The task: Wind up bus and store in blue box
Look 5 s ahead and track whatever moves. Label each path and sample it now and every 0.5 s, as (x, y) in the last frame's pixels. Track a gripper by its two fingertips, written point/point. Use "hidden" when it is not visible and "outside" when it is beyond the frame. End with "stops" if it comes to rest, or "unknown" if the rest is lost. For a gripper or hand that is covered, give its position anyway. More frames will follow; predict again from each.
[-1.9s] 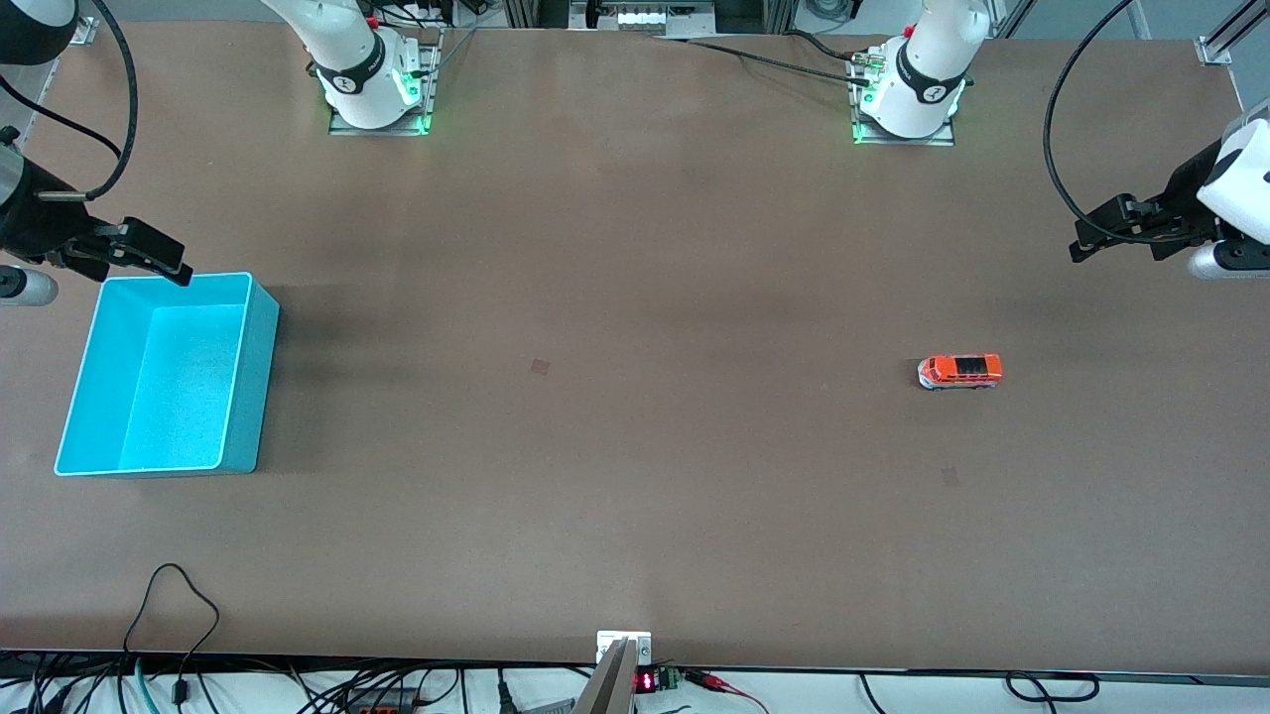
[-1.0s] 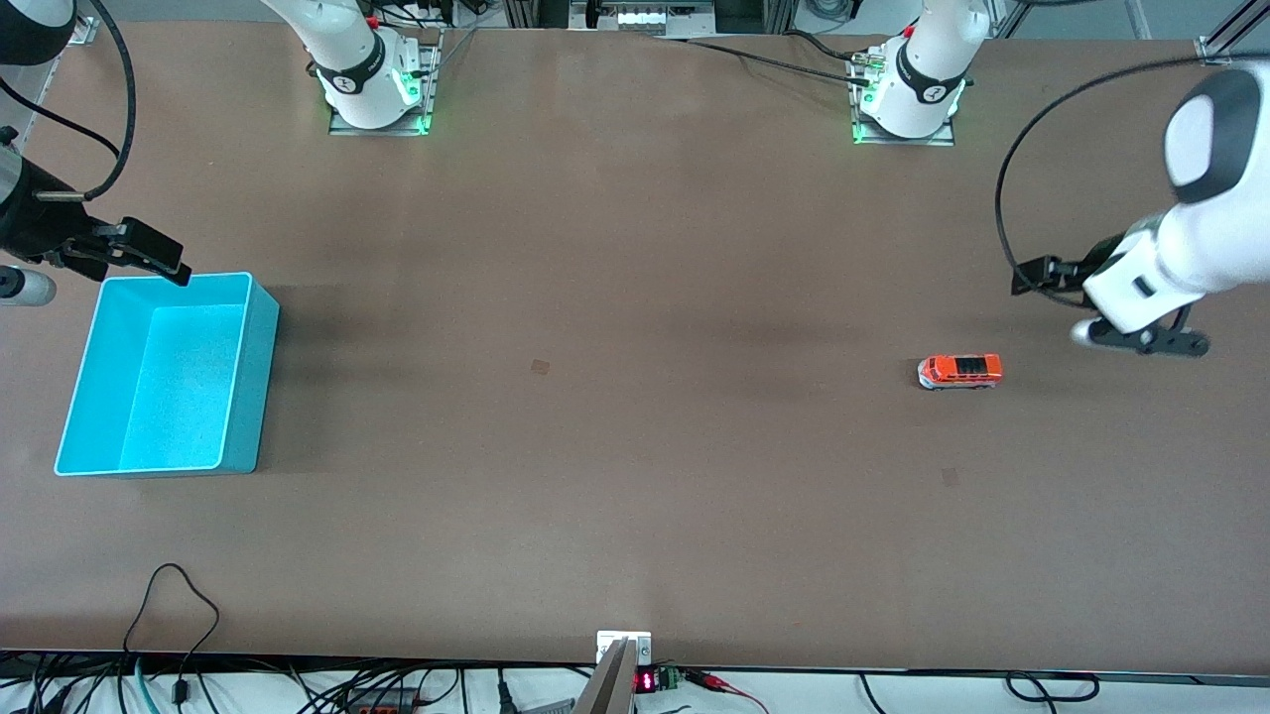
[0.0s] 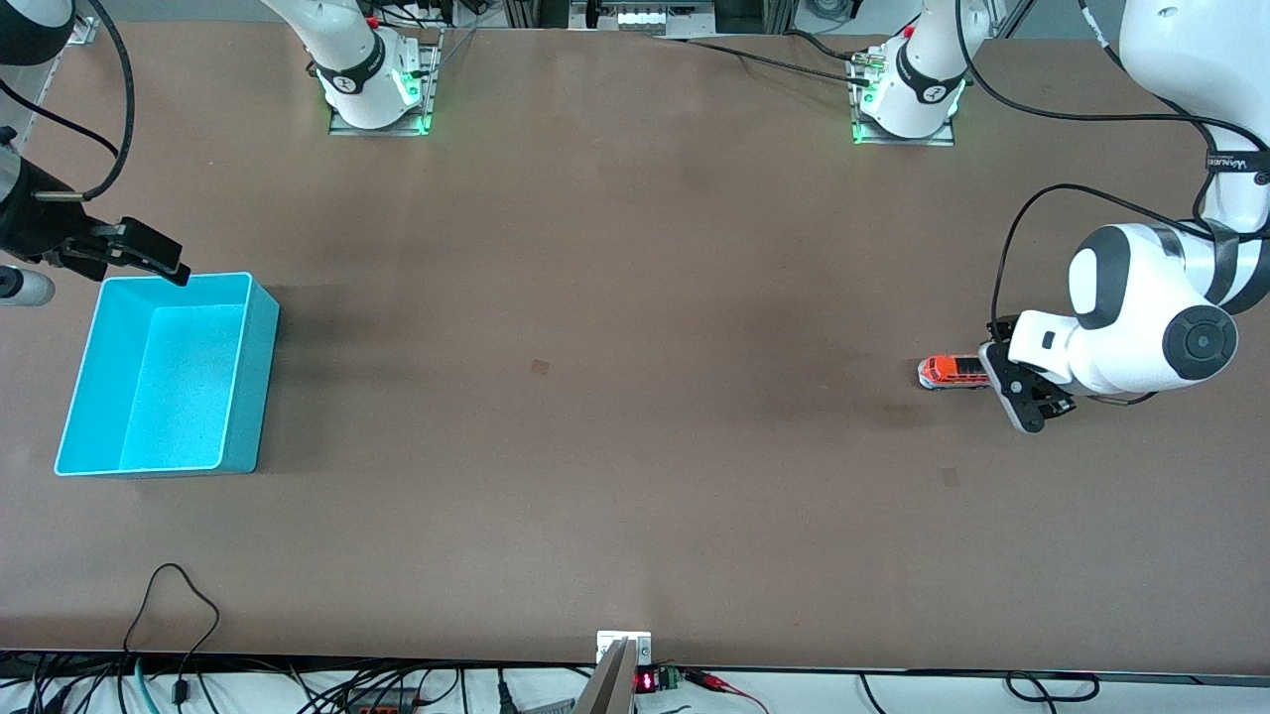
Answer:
orange toy bus: (958, 371) (958, 371) (958, 371) (958, 371) (958, 374) (958, 377) (958, 379) (958, 373) (963, 371) (991, 369) (1038, 367)
robot's left gripper: (988, 345)/(1014, 396) (976, 347)/(992, 398) (970, 349)/(984, 398) (965, 347)/(977, 393) (964, 358)/(973, 396) (964, 362)/(972, 398) (963, 365)/(969, 392) (963, 359)/(968, 386) (966, 357)/(971, 384) (995, 354)/(1001, 381) (1040, 353)/(1045, 380)

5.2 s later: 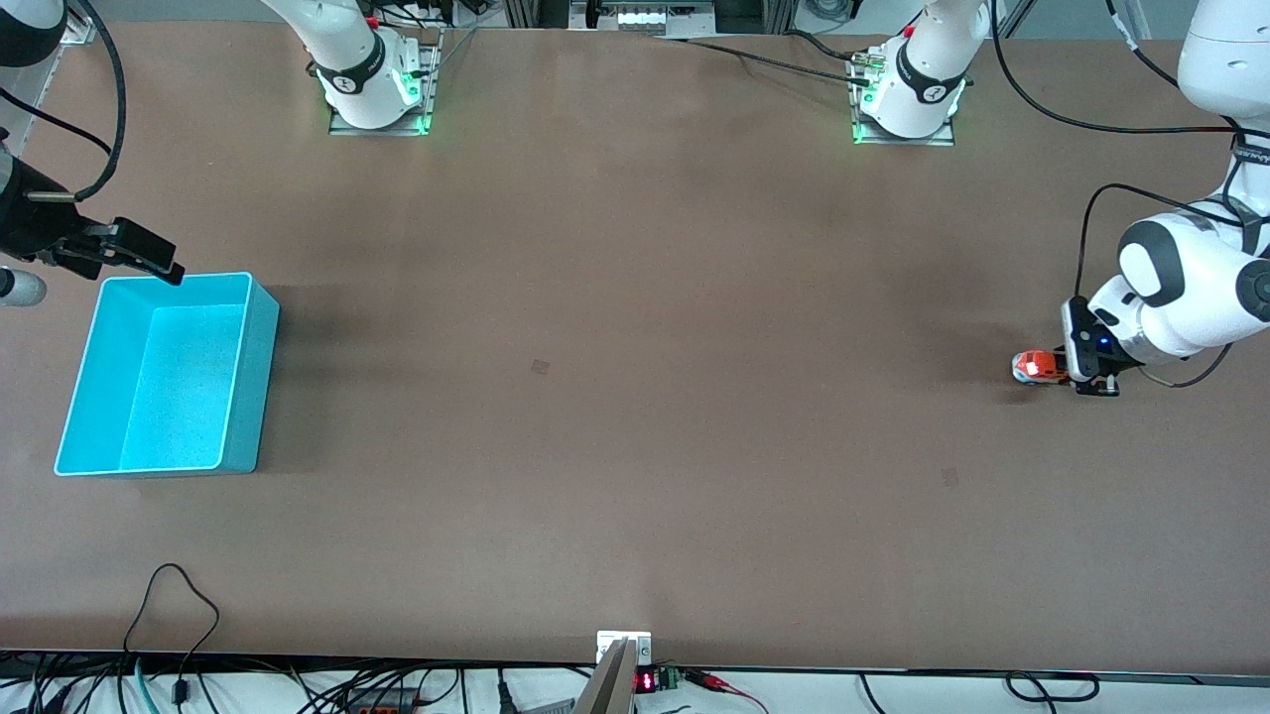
orange toy bus: (1054, 367) (1058, 357) (989, 357) (819, 356) (624, 355) (452, 354) (313, 353) stops
robot's left gripper: (1057, 353)/(1061, 380) (1059, 334)/(1063, 375) (1095, 315)/(1094, 371) (1073, 337)/(1072, 396) (1008, 341)/(1022, 401) (1000, 388)/(1046, 441) (1040, 404)/(1107, 433) (1099, 384)/(1175, 384) (1096, 344)/(1172, 340) (1090, 342)/(1164, 338) (1081, 318)/(1154, 315)
robot's right gripper: (102, 272)/(176, 277) (102, 272)/(176, 277) (101, 272)/(176, 277) (101, 272)/(175, 277) (100, 272)/(174, 277) (102, 273)/(176, 278) (103, 273)/(178, 278) (113, 274)/(187, 277) (161, 291)/(232, 288) (203, 302)/(269, 287) (228, 322)/(282, 291)

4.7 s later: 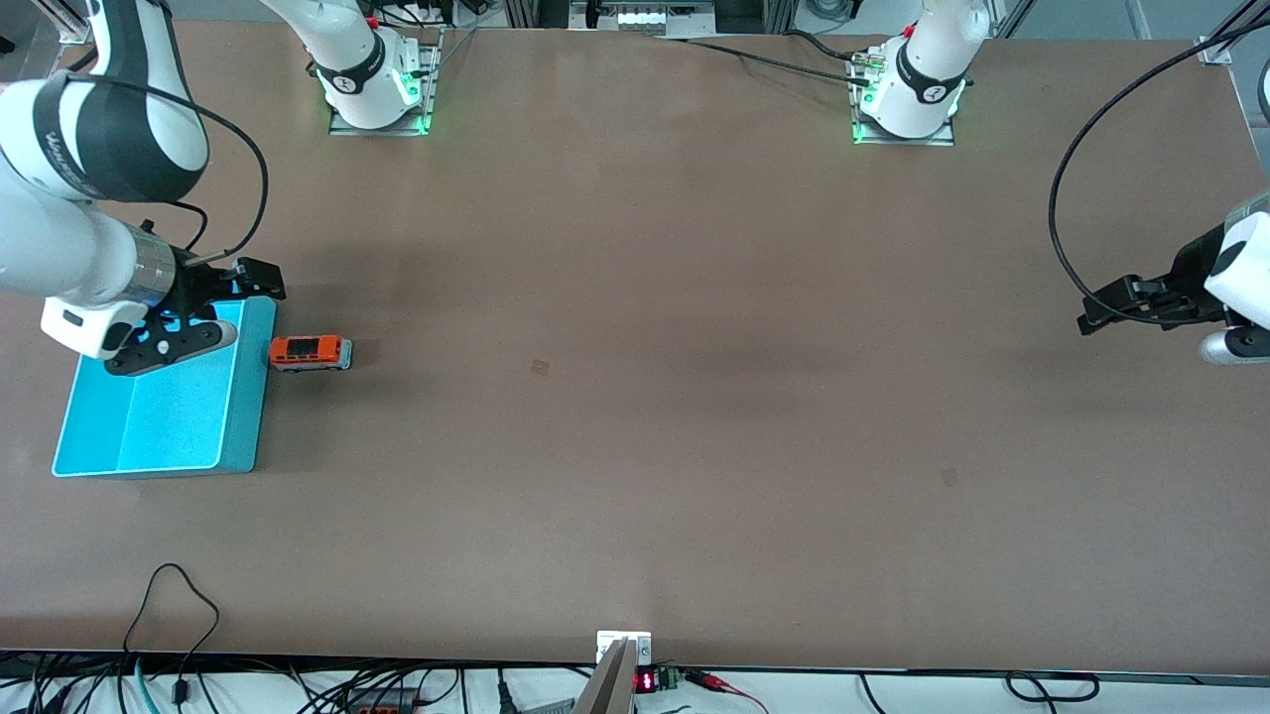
orange toy bus: (309, 353) (309, 353) (309, 353) (309, 353) (309, 353) (309, 353) (342, 363) (339, 355) (256, 344) (201, 341) (197, 344)
robot's left gripper: (1084, 327)/(1157, 323) (1081, 314)/(1154, 311) (1085, 305)/(1160, 302) (1081, 298)/(1156, 296) stops
robot's right gripper: (216, 313)/(278, 292) (238, 333)/(281, 290) (272, 356)/(289, 306) (291, 372)/(299, 323) (311, 376)/(316, 328) (305, 367)/(310, 339) (321, 372)/(336, 348) (346, 360)/(375, 343) (223, 341)/(257, 335) (160, 362)/(192, 355) (165, 372)/(195, 366)

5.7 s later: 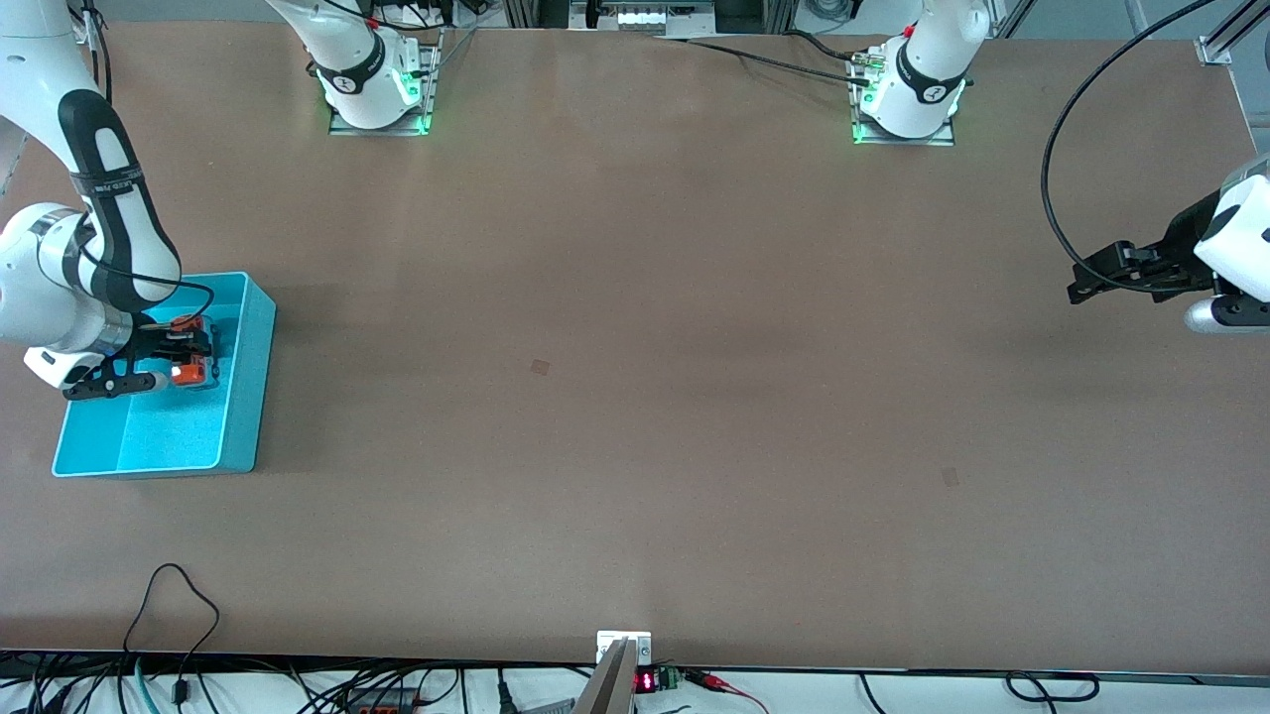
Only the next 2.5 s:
robot's right gripper: (179, 354)/(207, 350) (161, 356)/(213, 349) (104, 371)/(169, 356) (64, 299)/(141, 286) (79, 261)/(158, 255) (88, 266)/(166, 260)

